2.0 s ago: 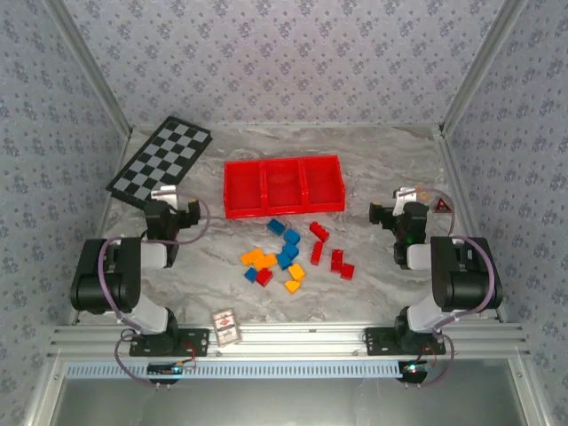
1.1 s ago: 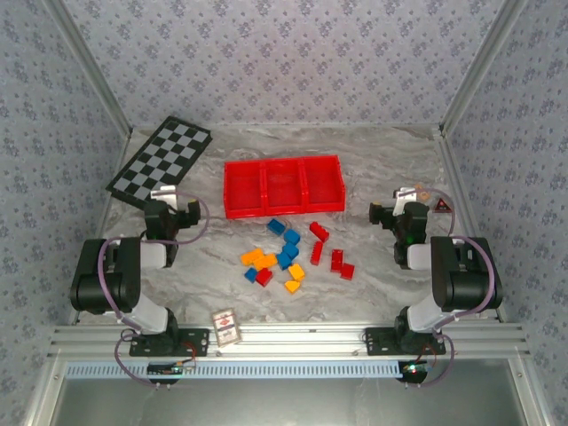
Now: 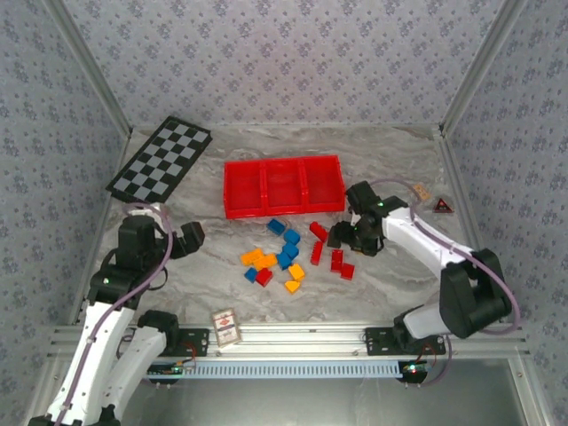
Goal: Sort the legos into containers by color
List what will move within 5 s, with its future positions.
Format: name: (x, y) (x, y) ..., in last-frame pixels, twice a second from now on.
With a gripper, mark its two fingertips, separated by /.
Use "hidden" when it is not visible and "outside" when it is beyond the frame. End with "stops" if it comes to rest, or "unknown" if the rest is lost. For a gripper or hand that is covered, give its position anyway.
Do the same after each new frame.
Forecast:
red rectangular lego brick: (336, 260) (336, 260) (337, 260) (335, 242) (327, 198) (321, 173) (319, 178) (318, 179) (318, 179) hidden (318, 179)
robot's left gripper: (165, 238)/(196, 228) (178, 243)/(207, 234) (182, 244)/(211, 236) (184, 244)/(214, 238) (174, 247)/(205, 240) (172, 247)/(203, 240) (171, 247)/(203, 241) (171, 246)/(203, 240) (173, 246)/(205, 240) (178, 247)/(210, 243) (178, 247)/(210, 243)
robot's right gripper: (334, 246)/(356, 251) (329, 250)/(347, 252) (332, 255)/(345, 255) (333, 250)/(342, 250) (313, 167)/(322, 166) (316, 168)/(323, 167) (312, 169)/(325, 167) (317, 175)/(336, 173) (312, 212)/(331, 209) (303, 223)/(319, 218) (309, 230)/(322, 226)

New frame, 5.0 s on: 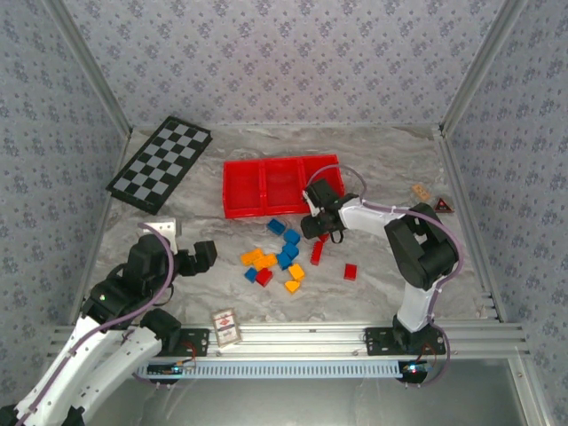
red curved lego brick: (319, 233) (324, 203) (329, 173) (327, 173) (325, 177) (326, 180) (326, 180) (326, 180) (326, 180) (326, 180) hidden
red long lego brick: (317, 253) (317, 253) (317, 253) (317, 253) (317, 253) (317, 253) (317, 253) (317, 253) (317, 253) (317, 235) (313, 193)
robot's right gripper: (309, 230)/(322, 226) (320, 225)/(326, 223) (322, 169)/(329, 169) (318, 170)/(324, 170) (313, 174)/(323, 174) (315, 177)/(333, 177) (321, 211)/(346, 215) (304, 247)/(332, 248) (309, 252)/(331, 252) (315, 245)/(318, 245) (310, 186)/(313, 185)

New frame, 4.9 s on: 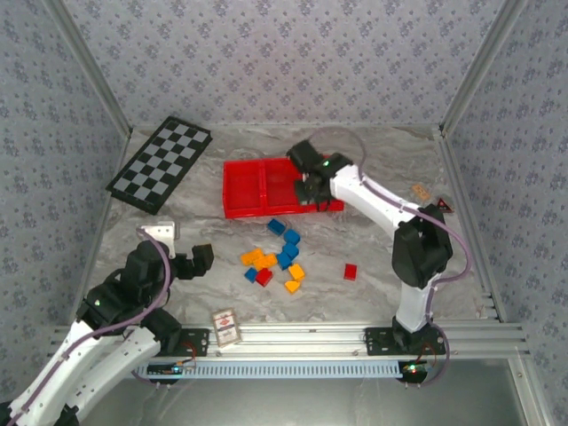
red long lego brick: (312, 197) (318, 172) (330, 173) (328, 186) (328, 191) (328, 191) (328, 191) (328, 191) hidden hidden hidden
robot's left gripper: (172, 246)/(206, 245) (173, 246)/(207, 245) (173, 246)/(207, 245) (174, 246)/(208, 246) (176, 246)/(209, 247) (181, 247)/(213, 248) (195, 250)/(226, 254) (198, 251)/(229, 256) (196, 250)/(227, 255) (193, 248)/(225, 254) (185, 247)/(218, 252)
robot's right gripper: (309, 197)/(312, 197) (309, 171)/(312, 171) (320, 171)/(323, 170) (310, 176)/(328, 177) (322, 185)/(353, 188) (335, 260)/(367, 268) (337, 269)/(364, 278) (340, 272)/(360, 277) (345, 273)/(356, 275) (341, 251)/(351, 252) (322, 183)/(330, 183)

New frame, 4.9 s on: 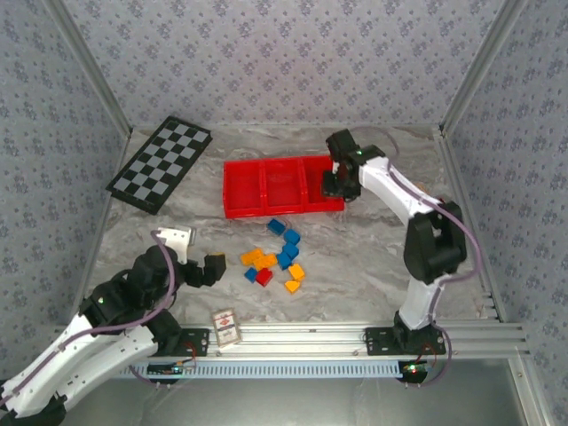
robot's left gripper: (189, 248)/(221, 254) (183, 247)/(216, 252) (185, 248)/(219, 252) (207, 243)/(241, 244) (239, 231)/(272, 228) (256, 226)/(283, 219) (265, 224)/(290, 218) (268, 228)/(290, 221) (270, 229)/(283, 225) (267, 231)/(276, 228) (272, 188)/(282, 187)
robot's right gripper: (328, 194)/(337, 195) (319, 171)/(330, 170) (314, 167)/(334, 165) (336, 185)/(368, 185) (375, 211)/(405, 222) (374, 210)/(401, 222) (374, 210)/(401, 222) (374, 210)/(401, 223) (373, 211)/(400, 223) (372, 211)/(398, 224) (370, 206)/(397, 220)

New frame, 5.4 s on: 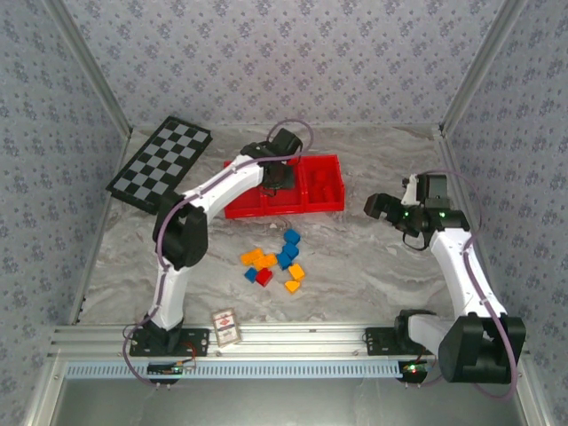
blue rounded lego brick: (292, 237) (292, 237) (292, 237) (292, 237) (292, 237) (292, 237) (291, 237) (291, 237) hidden (278, 179) (277, 183)
robot's left gripper: (274, 183)/(285, 183) (274, 188)/(292, 187) (267, 188)/(298, 192) (283, 215)/(309, 233) (283, 228)/(304, 242) (282, 227)/(301, 237) (286, 234)/(297, 240) (286, 231)/(297, 237) (283, 185)/(295, 191) (273, 173)/(284, 177) (271, 171)/(288, 176)

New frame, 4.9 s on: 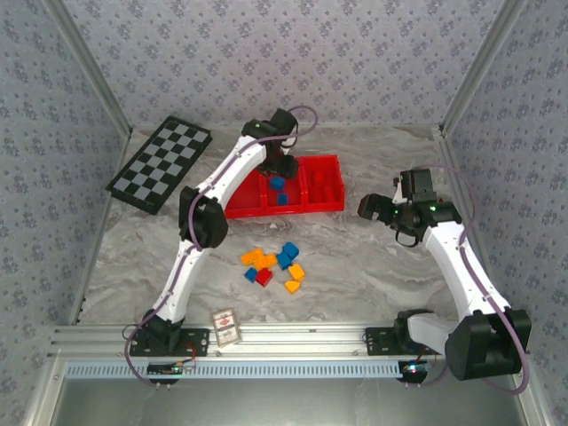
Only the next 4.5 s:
blue lego brick: (290, 250) (290, 250) (290, 250) (290, 250) (290, 250) (289, 249) hidden hidden (283, 177) (286, 178)
robot's left gripper: (270, 171)/(288, 176) (266, 185)/(291, 192) (274, 214)/(301, 228) (282, 239)/(301, 257) (283, 245)/(296, 257) (281, 239)/(291, 246) (283, 169)/(295, 174) (276, 168)/(288, 173) (277, 163)/(292, 169) (264, 175)/(290, 185)

